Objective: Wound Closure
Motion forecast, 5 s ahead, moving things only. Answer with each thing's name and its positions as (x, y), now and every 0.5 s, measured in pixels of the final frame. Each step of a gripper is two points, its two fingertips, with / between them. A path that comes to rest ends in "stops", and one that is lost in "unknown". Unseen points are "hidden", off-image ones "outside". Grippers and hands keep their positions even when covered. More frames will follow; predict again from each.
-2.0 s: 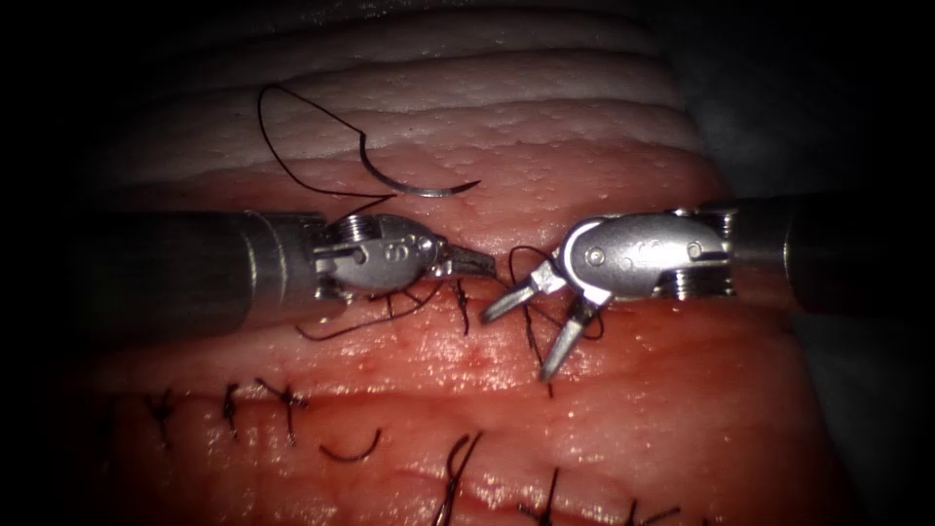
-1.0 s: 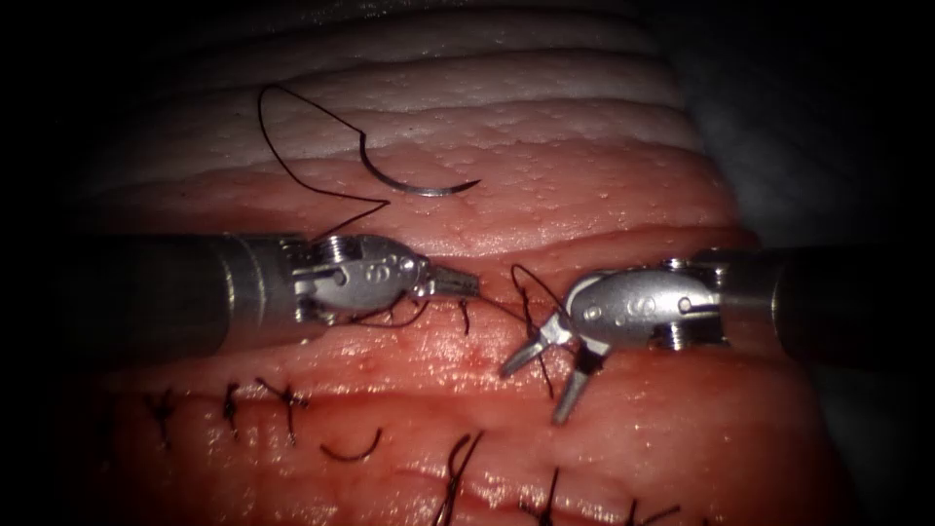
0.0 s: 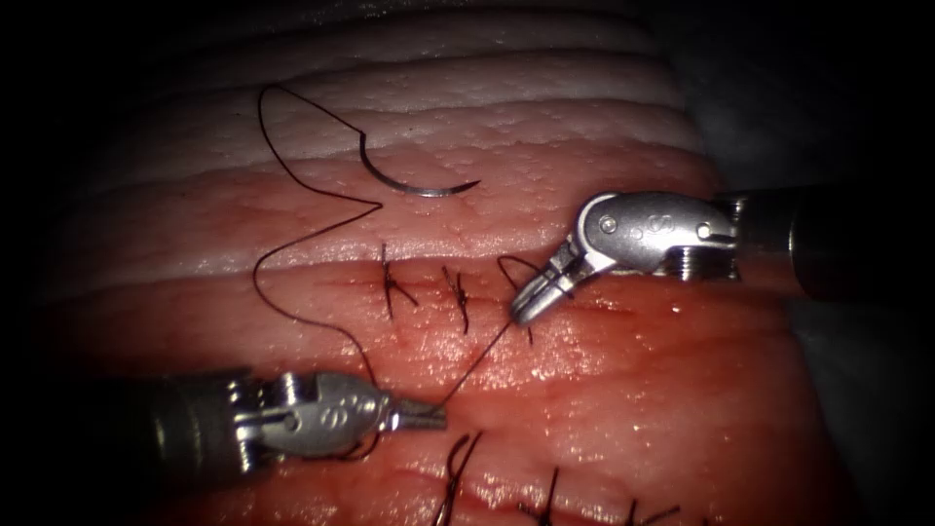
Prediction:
black suture thread: (359, 285) (365, 311) (378, 316) (383, 315) (386, 314) (389, 313) (400, 308) (409, 299) (408, 273) (402, 264) (393, 266)
short black thread piece: (514, 305) (519, 275) (520, 264) (522, 256) (521, 242) (516, 224) stops
left gripper: (446, 412)/(446, 425) outside outside outside outside outside outside (504, 302)/(501, 322) (482, 251)/(478, 267) (487, 274)/(484, 289) (511, 346)/(508, 361)
right gripper: (514, 311)/(523, 323) (511, 281)/(520, 294) (513, 272)/(522, 285) (507, 267)/(516, 280) (499, 253)/(506, 269) (490, 232)/(495, 252) (500, 240)/(503, 257) (507, 245)/(508, 260) (501, 235)/(501, 251) (504, 228)/(501, 244) (514, 224)/(506, 239)

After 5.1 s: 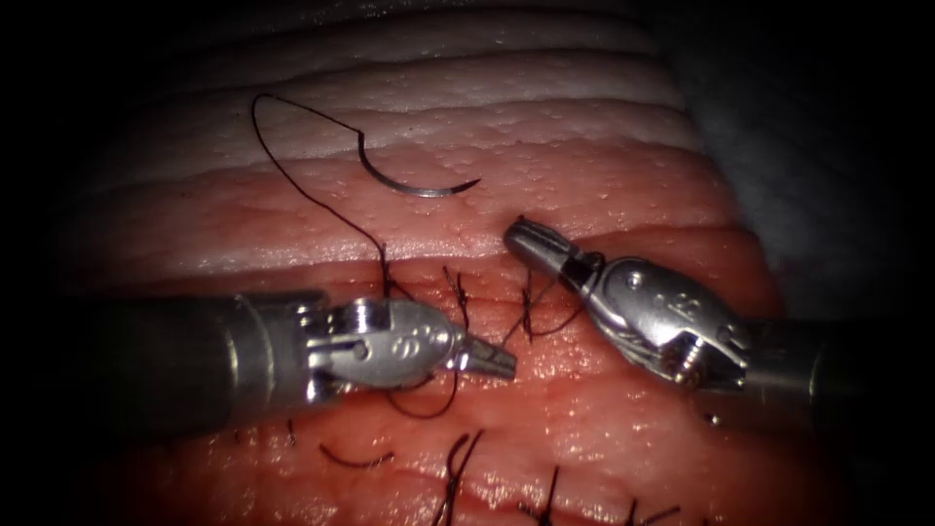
black suture thread: (392, 266) (392, 265) (392, 263) (388, 258) (384, 253) (406, 205) (416, 161) (422, 138) (424, 134) (428, 137) (419, 184)
short black thread piece: (522, 229) (522, 231) (523, 232) (521, 239) (519, 247) (513, 311) (517, 333) (522, 347) (529, 357) stops
left gripper: (516, 361)/(513, 376) (518, 360)/(515, 376) (520, 360)/(517, 376) (506, 322)/(503, 338) (488, 276)/(485, 291) (482, 134)/(481, 143) (497, 60)/(495, 69) (504, 10)/(501, 16) (508, 0)/(505, 5) (487, 0)/(484, 6) (433, 75)/(432, 86)
right gripper: (516, 224)/(507, 238) (518, 212)/(493, 236) (520, 200)/(479, 234) (512, 216)/(484, 242) (503, 240)/(494, 253) (507, 288)/(498, 300) (505, 316)/(498, 329) (504, 327)/(496, 341) (510, 340)/(501, 354) (530, 336)/(497, 379) (577, 306)/(527, 368)

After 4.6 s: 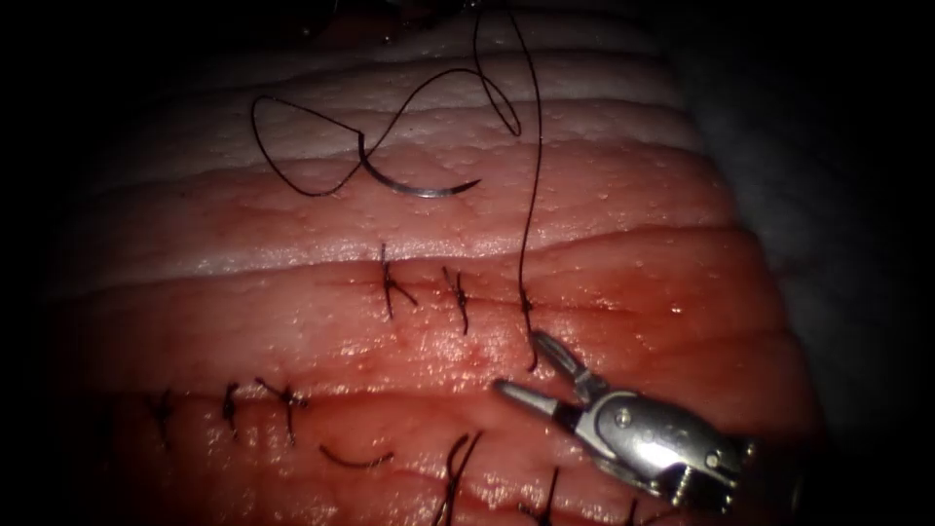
black suture thread: (430, 137) (416, 196) (392, 218) (369, 229) (365, 233) (364, 234) (362, 240) (346, 310) (349, 328) (356, 333) (359, 335)
left gripper: (482, 0)/(479, 6) (421, 94)/(421, 106) (423, 129)/(423, 145) (443, 151)/(443, 170) (473, 172)/(474, 194) (485, 187)/(486, 210) (481, 210)/(481, 234) (467, 465)/(466, 477) (421, 386)/(422, 443) (367, 223)/(370, 340) (504, 229)/(501, 321)
right gripper: (535, 335)/(495, 384) (587, 299)/(535, 364) (570, 260)/(518, 319) (536, 226)/(486, 278) (507, 219)/(455, 273) (467, 203)/(437, 267) (469, 228)/(462, 238) (649, 197)/(610, 243) (676, 199)/(632, 253) (665, 208)/(622, 264) (657, 213)/(615, 272)

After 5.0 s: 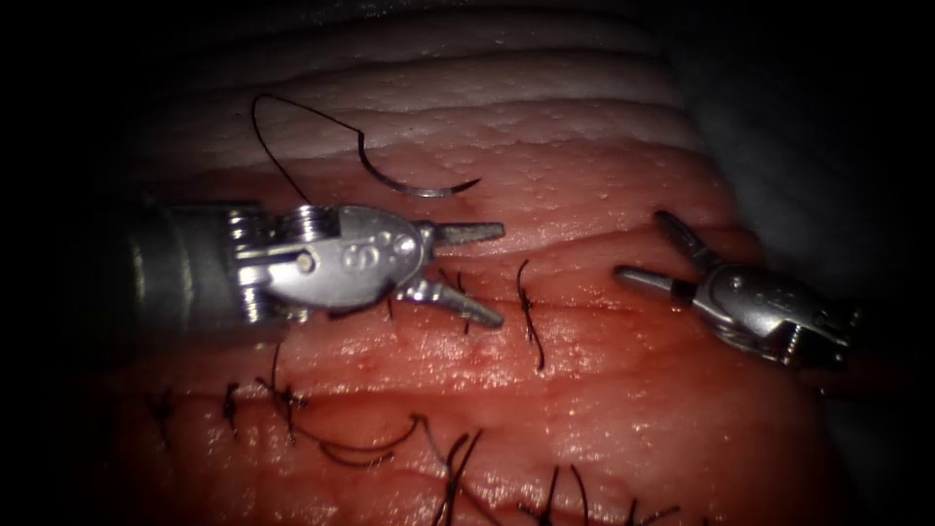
black suture thread: (359, 335) (360, 334) (361, 333) (361, 332) (361, 331) (361, 330) (361, 330) (367, 324) (381, 308) (396, 292) (411, 261)
short black thread piece: (538, 358) (538, 358) (538, 358) (524, 337) (513, 322) (511, 320) hidden hidden hidden (422, 399) (429, 390)
left gripper: (504, 229)/(501, 321) (532, 309)/(520, 375) (554, 339)/(542, 383) (529, 326)/(525, 343) (516, 312)/(514, 325) (519, 313)/(516, 326) (518, 319)/(515, 332) (499, 332)/(495, 353) (465, 352)/(456, 390) (431, 372)/(418, 428) (404, 242)/(396, 344)
right gripper: (657, 213)/(615, 272) (655, 220)/(613, 278) (653, 224)/(611, 282) (628, 238)/(591, 302) (541, 262)/(516, 335) (486, 260)/(467, 335) (460, 264)/(446, 314) (475, 271)/(465, 295) (532, 278)/(513, 324) (590, 284)/(562, 354) (632, 292)/(602, 366)

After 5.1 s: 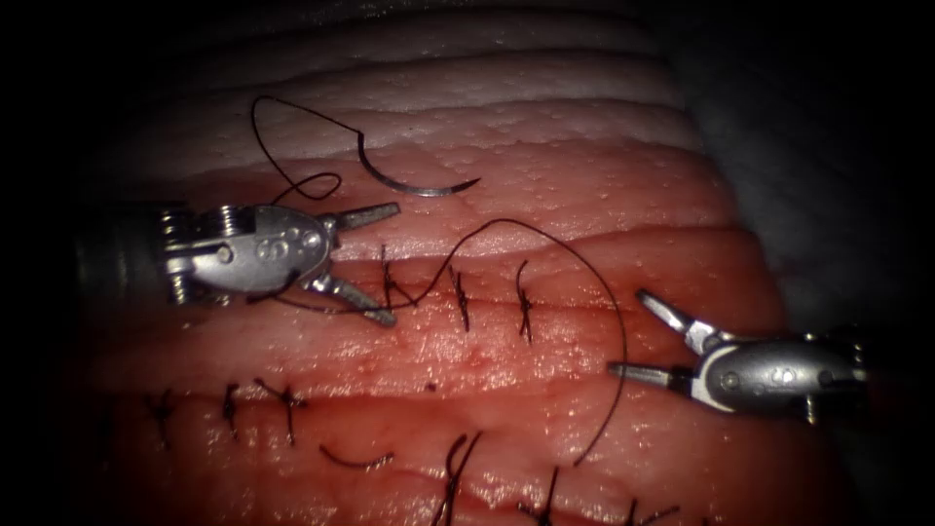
curved suture needle: (409, 183) (409, 183) (409, 183) (409, 183) (409, 183) (409, 183) (431, 169) (458, 151) (473, 192) (485, 247) (497, 302)
black suture thread: (413, 254) (427, 221) (422, 226) (417, 231) (413, 235) (413, 235) (418, 233) (423, 231) (435, 233) (449, 237) (463, 240)
left gripper: (399, 209)/(393, 321) (389, 79)/(399, 169) (423, 52)/(436, 154) (456, 26)/(473, 138) (480, 21)/(496, 136) (464, 106)/(464, 186) (472, 138)/(468, 186) (486, 157)/(481, 175) (503, 216)/(498, 231) (519, 286)/(516, 305) (536, 355)/(535, 378)
right gripper: (640, 294)/(609, 368) (716, 311)/(682, 386) (710, 312)/(676, 386) (703, 313)/(670, 387) (698, 315)/(664, 388) (695, 317)/(661, 391) (693, 318)/(661, 393) (693, 318)/(662, 394) (650, 294)/(635, 358) (598, 263)/(601, 312) (545, 232)/(567, 266)

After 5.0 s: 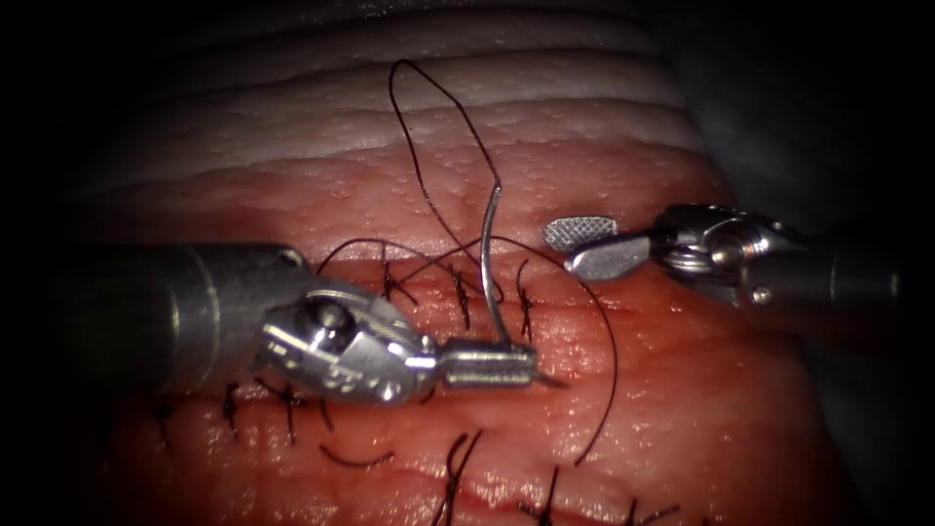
curved suture needle: (497, 302) (499, 312) (502, 320) (505, 327) (508, 335) (503, 336) (519, 315) (541, 274) (615, 256) (625, 249) (620, 245)
black suture thread: (463, 240) (463, 242) (464, 244) (465, 245) (466, 249) (464, 250) (470, 244) (492, 230) (537, 222) (547, 222) (548, 223)
left gripper: (536, 355)/(535, 378) (536, 367)/(534, 390) (538, 375)/(535, 399) (542, 382)/(539, 407) (546, 390)/(543, 415) (543, 391)/(540, 416) (512, 316)/(506, 467) (495, 289)/(506, 460) (542, 323)/(543, 365) (550, 308)/(562, 338) (548, 281)/(577, 327)
right gripper: (545, 232)/(567, 266) (494, 246)/(526, 278) (467, 265)/(504, 293) (457, 288)/(493, 309) (457, 292)/(476, 303) (450, 297)/(462, 306) (468, 274)/(477, 282) (509, 226)/(508, 238) (601, 198)/(597, 218) (615, 192)/(611, 215) (609, 191)/(605, 216)

